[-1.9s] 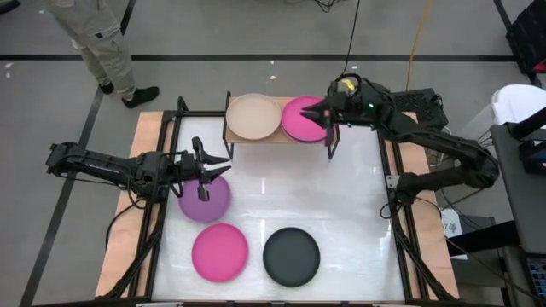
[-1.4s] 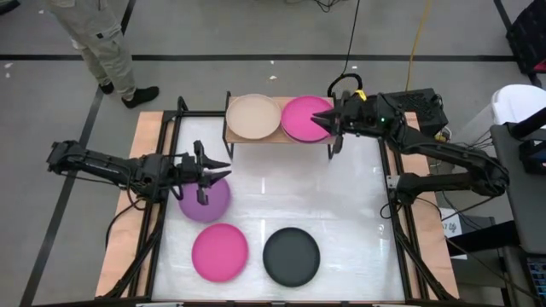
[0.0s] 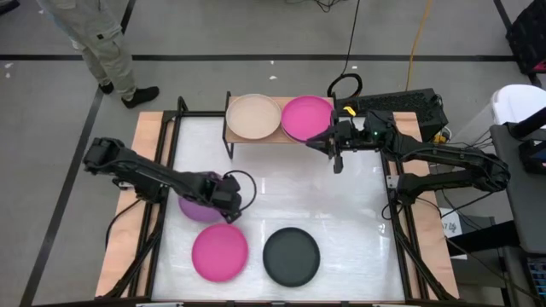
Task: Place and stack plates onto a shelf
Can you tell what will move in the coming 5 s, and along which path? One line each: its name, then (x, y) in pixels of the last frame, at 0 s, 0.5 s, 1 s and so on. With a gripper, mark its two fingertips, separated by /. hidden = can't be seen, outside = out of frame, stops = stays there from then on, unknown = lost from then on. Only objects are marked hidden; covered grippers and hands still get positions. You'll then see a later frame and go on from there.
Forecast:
purple plate: (205, 197) (205, 197) (205, 197) (206, 196) (210, 184) (197, 182) (223, 138) (252, 112) (255, 114) stops
robot's left gripper: (230, 196)/(233, 200) (227, 194)/(231, 198) (227, 196)/(231, 199) (228, 197)/(232, 201) (227, 199)/(228, 199) (215, 197)/(215, 198) (234, 157)/(234, 157) (255, 134)/(255, 134) (258, 138)/(258, 139) (254, 127)/(256, 135) (250, 127)/(254, 138)
robot's right gripper: (307, 143)/(306, 140) (307, 144)/(306, 141) (307, 144)/(306, 141) (307, 145)/(306, 142) (307, 146)/(307, 143) (307, 146)/(307, 143) (307, 146)/(307, 142) (307, 145)/(307, 142) (308, 147)/(307, 144) (308, 147)/(307, 144) (315, 181)/(314, 178)

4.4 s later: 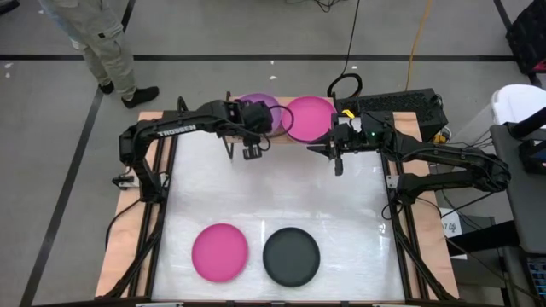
dark green plate: (291, 257) (291, 257) (291, 257) (291, 257) (291, 257) (291, 257) (292, 257) (292, 257) (293, 256) (298, 252) (302, 249)
robot's left gripper: (256, 129)/(258, 135) (249, 123)/(253, 133) (259, 169)/(261, 181) (257, 177)/(258, 189) stops
robot's right gripper: (308, 147)/(307, 144) (314, 171)/(313, 168) (317, 207)/(316, 204) (314, 223)/(311, 217) (303, 232)/(300, 220) (303, 234)/(301, 223) (301, 236)/(299, 227) (300, 236)/(298, 227) (300, 235)/(299, 227) (299, 231)/(299, 230) (295, 221)/(295, 221)

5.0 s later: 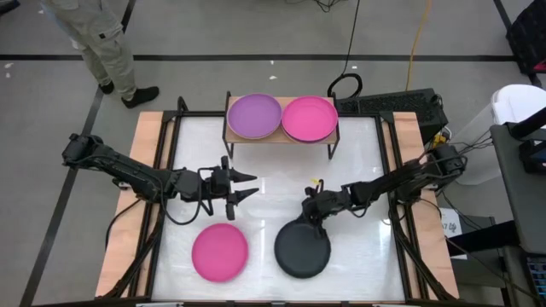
dark green plate: (302, 249) (296, 230) (283, 199) (270, 167) (257, 136) (258, 101) (253, 115) stops
pink plate: (220, 252) (220, 252) (220, 252) (220, 252) (220, 252) (220, 252) (220, 252) (220, 252) (220, 252) (219, 250) (230, 231)
robot's left gripper: (257, 178)/(259, 189) (257, 178)/(259, 189) (257, 179)/(259, 190) (244, 171)/(245, 183) (244, 171)/(245, 182) (244, 171)/(245, 182) (244, 169)/(246, 180) (238, 193)/(239, 203) (229, 212)/(229, 222) (229, 220)/(229, 229) (228, 225)/(228, 225)
robot's right gripper: (295, 221)/(295, 221) (293, 200)/(293, 200) (291, 184)/(291, 184) (290, 147)/(290, 147) (270, 109)/(270, 109) (274, 83)/(274, 82) (271, 89)/(273, 86) (301, 125)/(301, 118) (324, 164)/(322, 156) (324, 171)/(323, 163) (324, 170)/(323, 162)

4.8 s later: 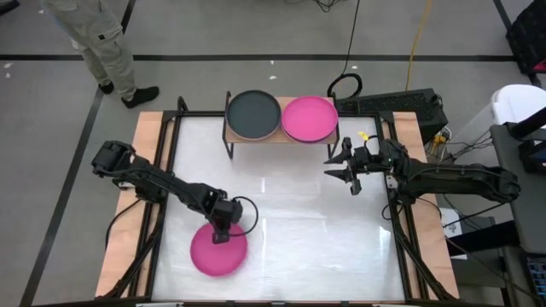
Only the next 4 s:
pink plate: (218, 247) (248, 207) (251, 103) (260, 116) (253, 113) stops
robot's left gripper: (227, 222)/(228, 227) (240, 181)/(240, 181) (226, 95)/(226, 95) (234, 96)/(239, 99) (204, 85)/(211, 92) (192, 140)/(192, 140) (193, 154)/(193, 154) (208, 161)/(208, 161) (212, 164)/(212, 164)
robot's right gripper: (324, 170)/(323, 163) (325, 169)/(324, 161) (325, 168)/(324, 160) (325, 169)/(324, 161) (327, 169)/(325, 161) (335, 168)/(334, 160) (353, 149)/(355, 143) (349, 151)/(350, 151) (344, 156)/(344, 156)

